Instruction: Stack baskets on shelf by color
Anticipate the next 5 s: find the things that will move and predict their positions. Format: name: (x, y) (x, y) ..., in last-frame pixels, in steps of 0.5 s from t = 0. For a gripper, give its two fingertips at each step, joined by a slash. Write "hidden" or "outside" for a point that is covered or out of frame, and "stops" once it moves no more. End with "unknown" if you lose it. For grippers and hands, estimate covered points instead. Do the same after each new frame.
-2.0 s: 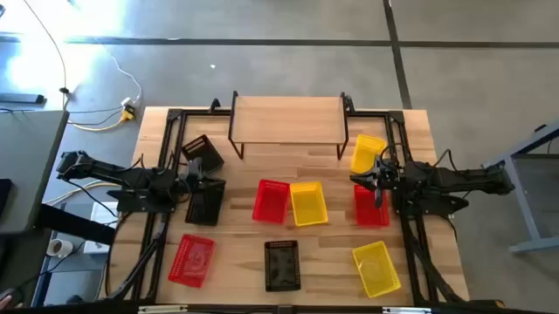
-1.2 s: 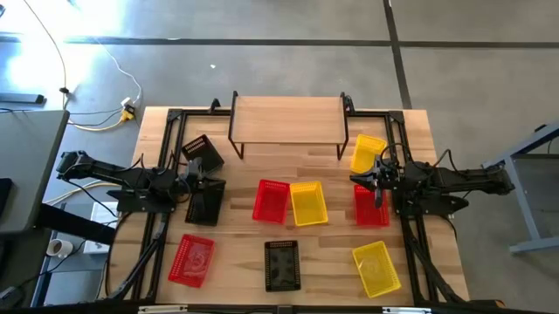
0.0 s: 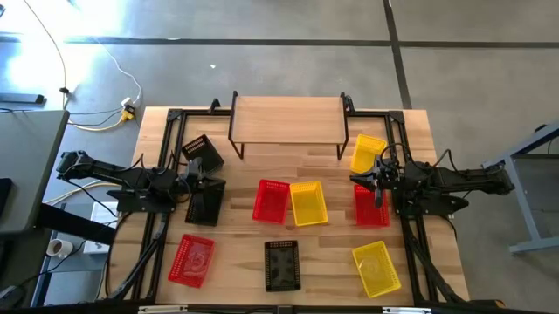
robot's left gripper: (227, 183)/(227, 183) (227, 183)/(227, 184) (227, 183)/(227, 184) (227, 183)/(227, 183) (227, 183)/(227, 184) (226, 174)/(226, 179) (217, 175)/(217, 183) (207, 205)/(205, 212) (206, 215)/(205, 222) stops

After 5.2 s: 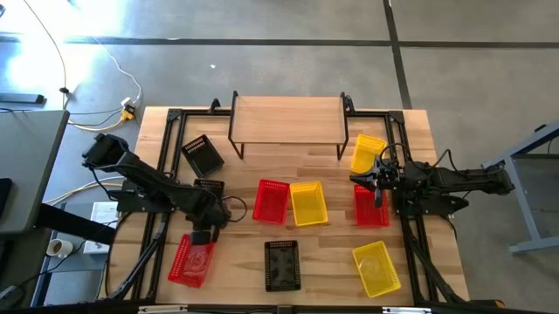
black plastic basket: (207, 201) (218, 205) (235, 194) (250, 152) (253, 123) (250, 113) (251, 115) (252, 117) (252, 119) (254, 117) (256, 116)
robot's left gripper: (205, 220)/(205, 224) (218, 229)/(218, 229) (244, 217)/(244, 217) (260, 175)/(260, 175) (253, 125)/(253, 125) (250, 133)/(250, 133) (251, 137)/(251, 137) (251, 136)/(251, 136) (252, 135)/(252, 138) (258, 128)/(258, 132) (253, 128)/(253, 132)

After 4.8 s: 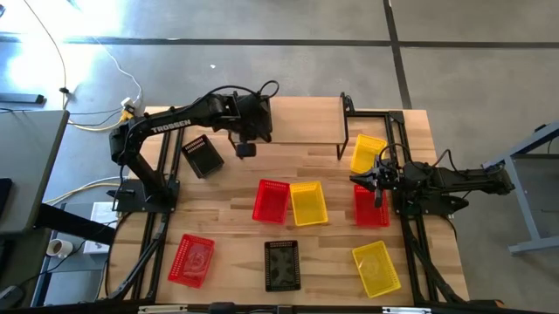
robot's left gripper: (255, 129)/(255, 132) (249, 128)/(249, 131) (248, 127)/(248, 131) (249, 128)/(249, 131) (249, 124)/(249, 128) (252, 111)/(253, 115) (249, 136)/(251, 139) (247, 163)/(250, 166) (240, 182)/(243, 185) (227, 170)/(229, 173) (241, 164)/(242, 168)
robot's right gripper: (349, 179)/(349, 179) (349, 179)/(349, 179) (349, 179)/(349, 179) (349, 179)/(349, 179) (349, 179)/(349, 179) (349, 179)/(349, 179) (349, 179)/(349, 179) (349, 177)/(349, 177) (359, 167)/(359, 167) (368, 148)/(368, 148) (370, 147)/(370, 147)

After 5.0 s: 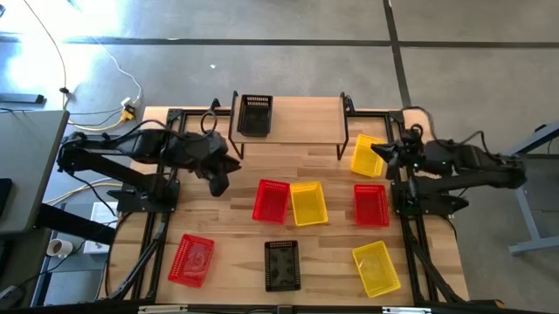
yellow plastic basket: (368, 155) (368, 155) (368, 155) (368, 155) (368, 156) (368, 155) (369, 152) (369, 150) (368, 141) (364, 112) (353, 78)
robot's right gripper: (370, 147)/(370, 147) (366, 167)/(369, 164) (360, 173)/(365, 168) (360, 177)/(364, 172) (362, 176)/(366, 171) (367, 174)/(367, 174) (371, 176)/(371, 176) (368, 171)/(368, 171) (360, 156)/(360, 156) (359, 131)/(359, 131) (350, 106)/(350, 106)

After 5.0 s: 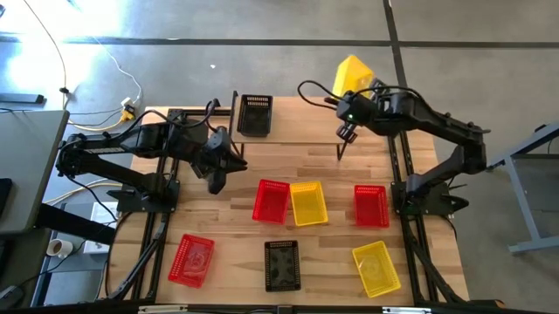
yellow plastic basket: (353, 78) (343, 91) (334, 104) (326, 114) stops
robot's left gripper: (247, 164)/(248, 167) (246, 164)/(246, 167) (246, 164)/(246, 167) (245, 164)/(245, 168) (245, 164)/(245, 168) (245, 162)/(245, 167) (248, 175)/(249, 183) (255, 199)/(255, 208) (262, 213)/(261, 221) stops
robot's right gripper: (350, 106)/(350, 106) (336, 123)/(336, 123) (329, 131)/(329, 131) (330, 132)/(330, 132) (330, 133)/(331, 130) (330, 129)/(332, 125) (323, 123)/(325, 120) (326, 112)/(328, 108) (327, 107)/(330, 103) stops

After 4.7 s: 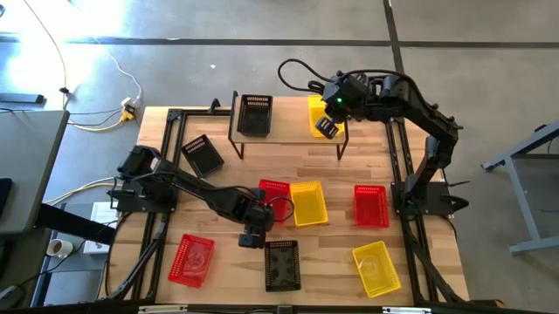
red plastic basket: (272, 201) (271, 203) (271, 201) (276, 186) (283, 154) (287, 121) (291, 112) (291, 113) (291, 115) stops
robot's left gripper: (262, 217)/(261, 225) (262, 221)/(262, 222) (264, 221)/(264, 221) (268, 206)/(268, 206) (276, 174)/(276, 174) (281, 141)/(281, 141) (283, 132)/(283, 132) (285, 134)/(285, 134) (285, 133)/(285, 133) (284, 137)/(284, 138) (284, 136)/(284, 138)
robot's right gripper: (327, 106)/(330, 102) (327, 106)/(330, 102) (327, 106)/(330, 103) (327, 106)/(330, 102) (330, 101)/(333, 97) (333, 95)/(337, 92) stops

